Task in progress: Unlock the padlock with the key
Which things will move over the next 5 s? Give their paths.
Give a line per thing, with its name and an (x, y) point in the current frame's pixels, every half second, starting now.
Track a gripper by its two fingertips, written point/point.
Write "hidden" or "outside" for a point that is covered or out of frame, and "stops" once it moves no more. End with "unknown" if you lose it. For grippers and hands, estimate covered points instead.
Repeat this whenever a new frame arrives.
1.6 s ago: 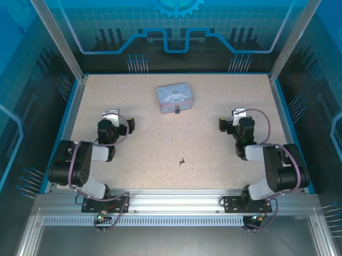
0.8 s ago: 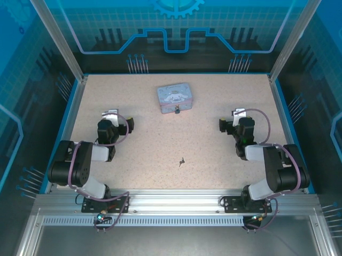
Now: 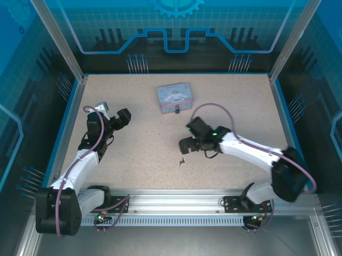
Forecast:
robot's left gripper: (112, 118)/(127, 111) (113, 120)/(127, 113) (115, 121)/(129, 113) (115, 121)/(129, 113) (117, 121)/(130, 114) (117, 121)/(130, 114) (117, 121)/(130, 114) (123, 121)/(136, 115) (153, 114)/(160, 112) (175, 123)/(179, 121) (181, 124)/(185, 122)
robot's right gripper: (184, 146)/(203, 141) (175, 159)/(191, 150) (183, 164)/(197, 156) (186, 163)/(200, 157) (182, 158)/(190, 156) (183, 162)/(189, 160) (185, 161)/(187, 161) (190, 158)/(190, 158) (185, 132)/(185, 132) (182, 125)/(182, 125) (183, 125)/(183, 125)

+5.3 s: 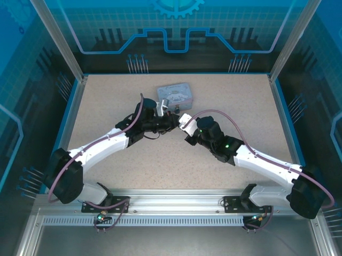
small metal keys on a ring: hidden hidden hidden (195, 153) (195, 152) (195, 151) (193, 149) (191, 143) (190, 123) (187, 124) (186, 122)
robot's left gripper: (182, 123)/(183, 122) (172, 123)/(177, 120) (144, 121)/(150, 118) (144, 122)/(149, 119) (144, 122)/(150, 119) (144, 122)/(150, 119) (144, 122)/(150, 119) (146, 122)/(152, 119) (172, 124)/(177, 122) (183, 122)/(187, 121) (184, 121)/(185, 121)
robot's right gripper: (184, 124)/(184, 124) (187, 129)/(187, 129) (195, 152)/(195, 152) (194, 153)/(196, 151) (194, 151)/(200, 146) (191, 153)/(196, 148) (194, 150)/(194, 150) (192, 142)/(192, 142) (191, 120)/(191, 120) (188, 123)/(188, 123) (188, 122)/(188, 122)

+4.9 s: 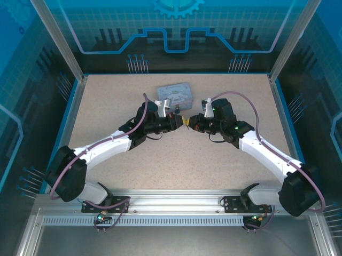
small metal keys on a ring: (187, 124) (184, 114) (183, 111) (185, 113) (185, 116) (185, 115) (186, 119) (186, 120) (186, 121) stops
robot's left gripper: (184, 121)/(185, 121) (180, 116)/(180, 116) (180, 110)/(180, 110) (183, 111)/(183, 111) (183, 111)/(183, 111) (182, 111)/(182, 111) (182, 114)/(182, 114) (181, 120)/(181, 120) stops
robot's right gripper: (188, 122)/(188, 122) (191, 117)/(195, 118) (187, 116)/(189, 114) (184, 115)/(184, 113) (184, 114)/(184, 113) (186, 118)/(186, 117) (189, 122)/(189, 119) (189, 129)/(188, 122) (184, 128)/(184, 123) (183, 126)/(182, 123) (184, 124)/(184, 122)

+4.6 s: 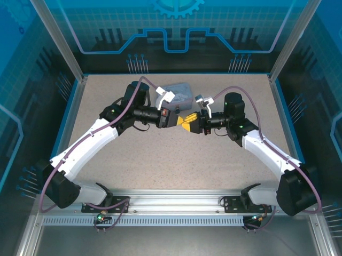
small metal keys on a ring: (185, 122) (185, 124) (185, 125) (185, 126) (187, 125) (190, 116) (181, 101) (177, 95) (177, 98) (178, 109) (180, 113)
light blue and pink tin box: (175, 98) (175, 98) (175, 98) (175, 98) (175, 98) (175, 98) (175, 98) (175, 98) (175, 100) (178, 108) (180, 113)
small dark metal padlock: (177, 110) (177, 110) (177, 110) (177, 110) (177, 110) (177, 110) (177, 110) (177, 110) (177, 112) (176, 121) (177, 126)
robot's left gripper: (182, 121)/(182, 121) (182, 121)/(182, 121) (182, 121)/(183, 121) (183, 121)/(183, 121) (182, 121)/(183, 122) (161, 110)/(171, 112) (152, 123)/(163, 121) (151, 124)/(162, 121) (150, 125)/(162, 122) (153, 134)/(164, 131) (161, 134)/(171, 131)
robot's right gripper: (183, 125)/(182, 123) (184, 124)/(184, 122) (185, 122)/(185, 122) (185, 123)/(185, 122) (185, 124)/(185, 124) (192, 117)/(192, 117) (182, 102)/(182, 102) (177, 94)/(177, 94) (178, 98)/(178, 98) (179, 111)/(179, 111) (182, 115)/(182, 115)

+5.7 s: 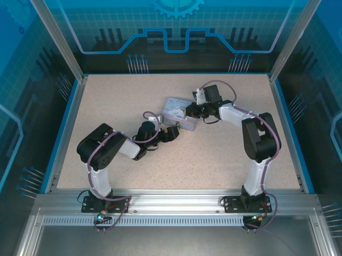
small metal keys on a ring: (184, 114) (184, 114) (184, 113) (184, 113) (184, 113) (183, 113) (183, 113) (183, 113) (182, 113) (187, 111) (193, 109)
small dark metal padlock: (177, 126) hidden hidden hidden hidden hidden hidden hidden hidden hidden (183, 121)
robot's left gripper: (169, 131)/(178, 130) (172, 127)/(182, 126) (175, 124)/(185, 124) (179, 124)/(188, 124) (182, 125)/(189, 124) (182, 126)/(188, 124) (183, 127)/(188, 125) (183, 126)/(187, 124) (182, 126)/(186, 124) stops

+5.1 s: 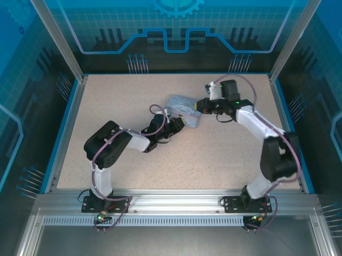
small metal keys on a ring: (194, 108) (199, 136) (199, 137) (199, 133) (200, 131) (198, 133) (196, 132) (197, 130) stops
light blue and pink tin box: (184, 111) (189, 114) (192, 116) stops
small dark metal padlock: (183, 121) (188, 121) stops
robot's left gripper: (183, 123)/(184, 123) (189, 124)/(190, 124) stops
robot's right gripper: (195, 107)/(195, 107) (199, 138)/(199, 138) (199, 136)/(199, 136) (201, 131)/(201, 131) (201, 129)/(201, 129) (198, 131)/(198, 131) (196, 130)/(196, 130) stops

